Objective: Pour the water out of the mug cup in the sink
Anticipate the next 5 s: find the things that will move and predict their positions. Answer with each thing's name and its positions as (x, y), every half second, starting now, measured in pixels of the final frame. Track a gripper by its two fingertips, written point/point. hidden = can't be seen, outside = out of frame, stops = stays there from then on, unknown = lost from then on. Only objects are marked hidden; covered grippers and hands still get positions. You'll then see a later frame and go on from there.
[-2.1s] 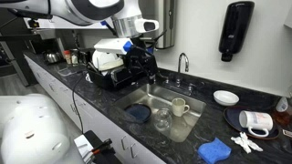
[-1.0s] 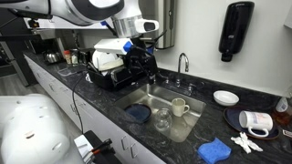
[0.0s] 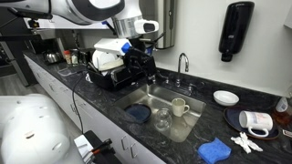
gripper: (151, 83)/(136, 78) (149, 87)/(141, 77) (160, 84)/(158, 74) (161, 84)/(161, 75) (165, 98)/(168, 90) (175, 95)/(179, 88) (183, 99)/(188, 92) (185, 104)/(191, 97) (188, 107)/(192, 99) (186, 109)/(190, 101) (183, 110)/(189, 102)

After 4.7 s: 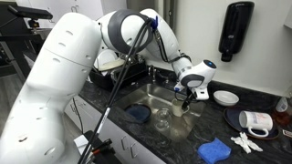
gripper: (184, 109)/(189, 101) (183, 110)/(189, 102) (183, 110)/(189, 103) (186, 113)/(191, 105) (186, 113)/(191, 105) (180, 109)/(187, 103) (181, 109)/(189, 104) (182, 115)/(188, 110) (185, 114)/(187, 113) (186, 115)/(187, 113) (188, 117)/(189, 115)

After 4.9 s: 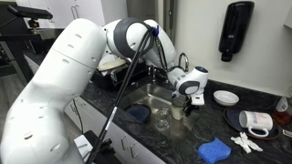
cream mug: (179, 110) (182, 112) (186, 113) (190, 112) (191, 111) (192, 111) (191, 110) (187, 111) (184, 113) stops
gripper: (187, 116)/(188, 115) (191, 115)/(192, 114) (190, 107)/(191, 106) (191, 105)/(192, 103) (192, 105)/(193, 103) (193, 104)/(195, 102) (192, 102)/(194, 101) (191, 104)/(193, 103) (195, 112)/(196, 110) (191, 117)/(193, 113) (194, 113)/(199, 106)

